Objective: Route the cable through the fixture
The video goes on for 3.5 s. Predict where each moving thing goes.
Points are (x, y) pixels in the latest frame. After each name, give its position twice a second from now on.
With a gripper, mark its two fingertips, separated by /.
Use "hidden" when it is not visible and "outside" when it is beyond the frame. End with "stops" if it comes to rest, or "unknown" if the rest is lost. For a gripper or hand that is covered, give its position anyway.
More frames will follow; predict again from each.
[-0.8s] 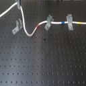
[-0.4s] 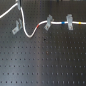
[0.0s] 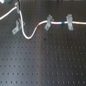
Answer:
white cable with colored bands: (37, 27) (37, 27) (37, 26) (37, 26) (38, 25) (38, 23) (39, 23) (39, 23)
robot gripper: (18, 13)/(20, 12) (18, 14)/(19, 13) (17, 15)/(18, 14) (16, 16)/(18, 15) (15, 16)/(17, 15) (13, 16)/(14, 15) (13, 21)/(14, 20) (13, 22)/(15, 21)

